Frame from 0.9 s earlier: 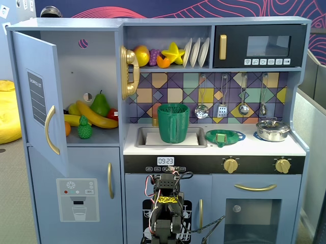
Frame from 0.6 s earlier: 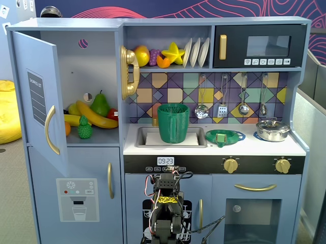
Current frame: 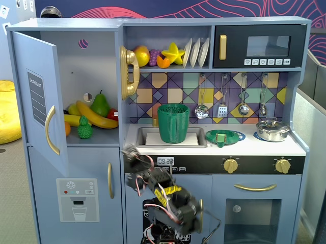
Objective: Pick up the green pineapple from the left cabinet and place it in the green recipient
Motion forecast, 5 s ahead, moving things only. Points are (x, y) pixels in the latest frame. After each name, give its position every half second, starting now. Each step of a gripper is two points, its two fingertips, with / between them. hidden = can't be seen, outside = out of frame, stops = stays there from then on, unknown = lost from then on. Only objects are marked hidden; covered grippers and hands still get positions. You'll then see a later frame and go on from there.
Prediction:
green toy pineapple: (85, 128) (85, 128) (85, 128) (85, 128) (84, 128) (83, 127) (89, 123) (119, 105) (150, 87) hidden hidden
gripper: (125, 172)/(125, 171) (99, 135)/(101, 134) (96, 119)/(108, 115) (94, 120)/(107, 117) (89, 119)/(101, 116) (84, 120)/(96, 116) (84, 117)/(89, 114) (101, 95)/(106, 91) (152, 77)/(158, 75) (175, 84)/(180, 84) (174, 78)/(184, 78)

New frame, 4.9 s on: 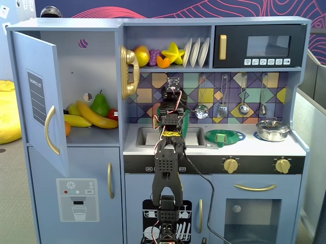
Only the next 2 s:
gripper: (174, 79)/(183, 79) (174, 79)/(184, 79) (169, 121)/(179, 121) (171, 200)/(175, 200) (169, 213)/(173, 213)

